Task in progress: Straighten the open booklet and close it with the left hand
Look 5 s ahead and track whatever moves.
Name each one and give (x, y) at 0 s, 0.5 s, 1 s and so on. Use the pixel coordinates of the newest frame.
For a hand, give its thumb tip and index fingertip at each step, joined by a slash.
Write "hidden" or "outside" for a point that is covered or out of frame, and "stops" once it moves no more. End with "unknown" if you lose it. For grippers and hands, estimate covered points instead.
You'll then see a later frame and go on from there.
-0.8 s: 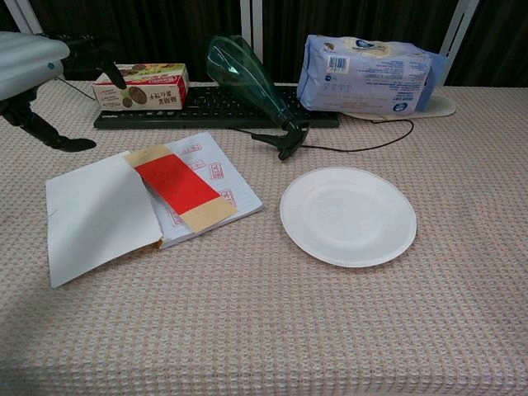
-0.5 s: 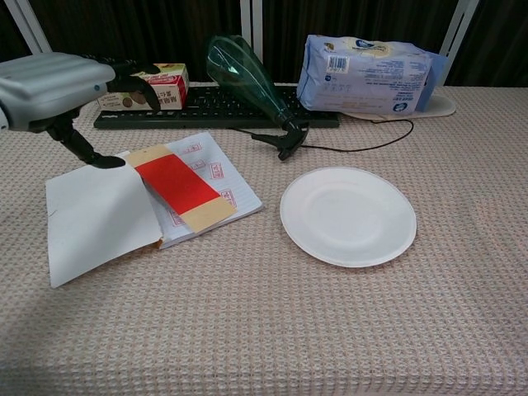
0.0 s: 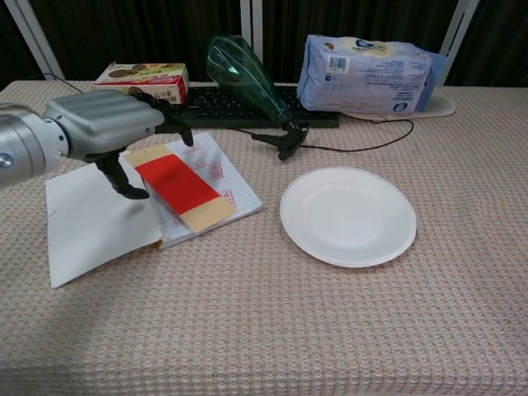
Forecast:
booklet with yellow-striped cover: (147, 203) (146, 203) (147, 204) (147, 203) (147, 203) (147, 203) (147, 203) (139, 209) (134, 212) stops
red and tan bookmark: (179, 186) (182, 186) (184, 182) (188, 179) (189, 178) (189, 178) (188, 180) (172, 187) (162, 191) stops
left robot hand: (148, 196)/(191, 144) (157, 207)/(198, 156) (166, 200)/(204, 152) (165, 190)/(202, 144) (184, 150)/(207, 149) (199, 147)/(215, 161) (192, 157)/(208, 170) (176, 164)/(193, 179) (154, 151)/(172, 165) (130, 131)/(146, 145) (120, 141)/(134, 152)

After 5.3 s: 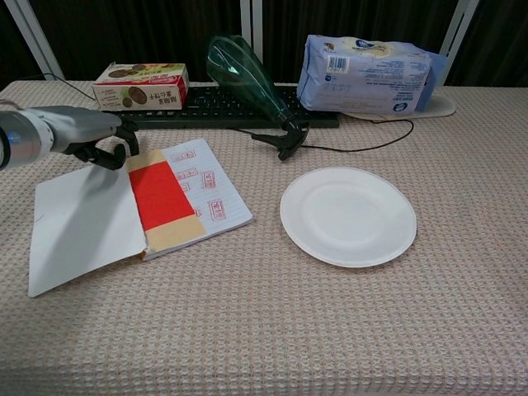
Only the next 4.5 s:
booklet with yellow-striped cover: (134, 212) (136, 215) (136, 215) (136, 215) (132, 210) (121, 198) (118, 186) (134, 172) (161, 189) (161, 189)
red and tan bookmark: (163, 198) (164, 200) (164, 200) (164, 200) (161, 198) (151, 192) (143, 188) (141, 186) hidden hidden
left robot hand: (120, 146)/(135, 156) (125, 149)/(140, 145) (141, 195)/(160, 141) (158, 264)/(195, 186) (134, 271)/(171, 191) (84, 254)/(130, 176) (63, 225)/(111, 140) (74, 186)/(123, 83) (167, 179)/(211, 82) (95, 158)/(125, 65)

